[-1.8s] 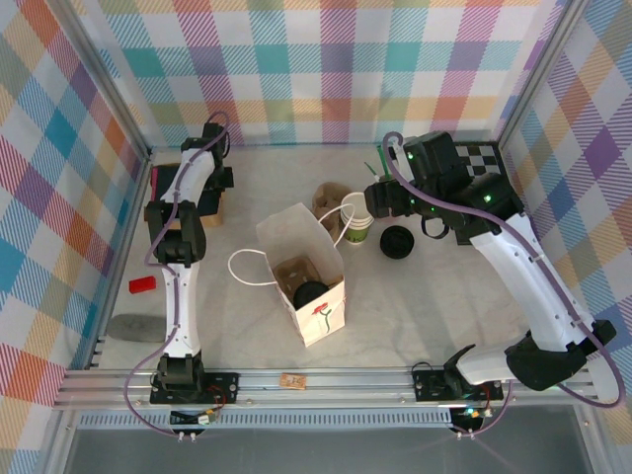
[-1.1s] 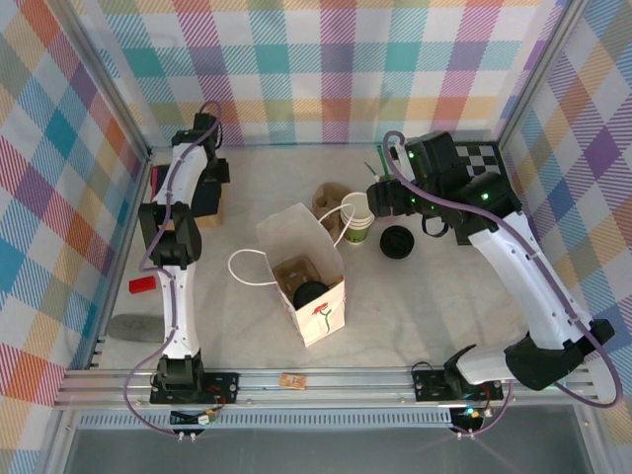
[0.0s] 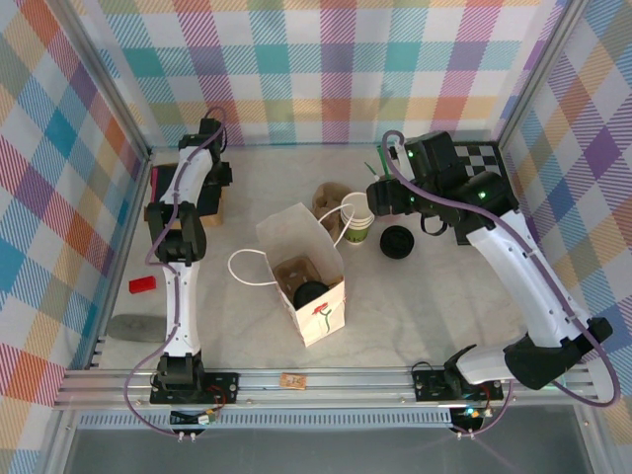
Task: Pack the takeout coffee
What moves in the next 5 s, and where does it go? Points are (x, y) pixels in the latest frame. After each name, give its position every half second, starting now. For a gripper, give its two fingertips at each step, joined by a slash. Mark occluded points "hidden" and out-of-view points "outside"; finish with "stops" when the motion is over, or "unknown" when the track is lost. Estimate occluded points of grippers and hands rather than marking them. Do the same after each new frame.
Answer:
black napkin: (188, 190) (188, 190) (186, 185) (175, 179) (186, 192) (185, 192) (183, 193) (179, 182) (192, 158) (216, 128) (250, 120)
robot's left gripper: (212, 185)/(221, 185) (216, 182)/(216, 182) (205, 168)/(205, 168) (186, 150)/(187, 150) (193, 184)/(205, 183) (192, 186)/(206, 184) (196, 185)/(196, 185) (185, 164)/(185, 164) (179, 142)/(179, 142) (195, 106)/(196, 105) (220, 90)/(221, 90)
robot's right gripper: (376, 195)/(409, 188) (374, 196)/(407, 189) (371, 200)/(403, 193) (372, 201)/(404, 194) (373, 207)/(404, 200) (371, 209)/(403, 202) (371, 209)/(403, 203) (372, 209)/(404, 202) (377, 207)/(409, 200) (388, 210)/(421, 203) (396, 218)/(428, 213)

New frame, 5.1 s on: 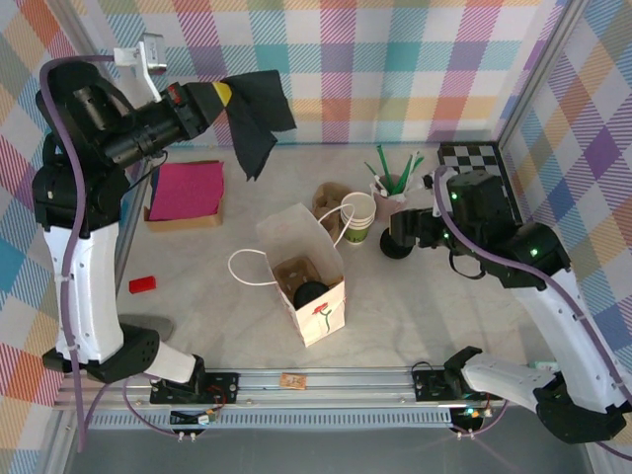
black napkin: (257, 119) (283, 162) (296, 207) (293, 227) (294, 243) (294, 259) (294, 269) (294, 269) (296, 267) (299, 258) (299, 241)
white paper bag with flower: (304, 274) (304, 274) (304, 274) (304, 274) (304, 274) (304, 274) (304, 274) (304, 274) (305, 272) (306, 262) (303, 244)
robot's left gripper: (228, 90)/(228, 90) (253, 123)/(253, 123) (271, 179)/(272, 179) (275, 195)/(275, 195) (276, 204)/(276, 204) (264, 207)/(283, 202) (223, 191)/(253, 187) (244, 234)/(262, 230) (263, 227)/(263, 227) (268, 212)/(269, 212) (268, 186)/(268, 186)
robot's right gripper: (396, 219)/(429, 214) (401, 221)/(432, 217) (400, 221)/(431, 218) (399, 222)/(430, 218) (398, 225)/(428, 221) (394, 227)/(424, 224) (361, 240)/(392, 231) (328, 251)/(352, 240) (333, 245)/(345, 240) (334, 235)/(338, 233) (326, 217)/(329, 216)

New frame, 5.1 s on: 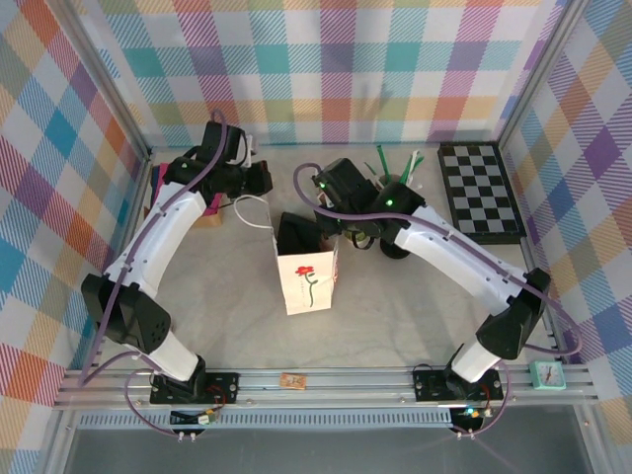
white paper bag with flower: (302, 240) (296, 242) (290, 244) stops
robot's left gripper: (267, 184)/(268, 184) (265, 183)/(268, 182) (242, 188)/(270, 182) (192, 161)/(230, 151) (158, 201)/(198, 189) (169, 238)/(204, 227) (169, 255)/(203, 245) (168, 270)/(201, 260) (154, 279)/(187, 261) (154, 282)/(189, 265) (160, 274)/(195, 259)
robot's right gripper: (325, 216)/(328, 215) (322, 210)/(329, 207) (313, 224)/(339, 212) (318, 205)/(356, 186) (438, 180)/(486, 182) (438, 228)/(478, 232) (436, 246)/(475, 250) (439, 262)/(476, 269) (443, 258)/(481, 268) (442, 261)/(480, 270) (441, 255)/(478, 263)

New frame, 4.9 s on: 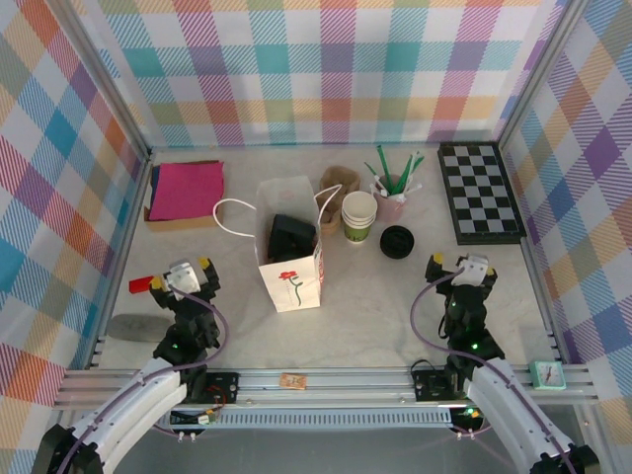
robot's left gripper: (161, 275)/(196, 260) (159, 273)/(194, 258) (162, 270)/(196, 255) (162, 263)/(195, 248) (164, 260)/(197, 246) (173, 257)/(204, 244) (177, 252)/(209, 241) (191, 244)/(226, 238) (206, 240)/(240, 241) (206, 232)/(240, 233) (202, 231)/(234, 229)
robot's right gripper: (441, 255)/(478, 263) (439, 252)/(477, 260) (433, 252)/(470, 259) (425, 237)/(461, 242) (432, 231)/(468, 238) (430, 232)/(466, 238) (426, 231)/(462, 235) (420, 231)/(455, 232) (412, 236)/(447, 233) (416, 226)/(449, 225) (420, 227)/(453, 228)

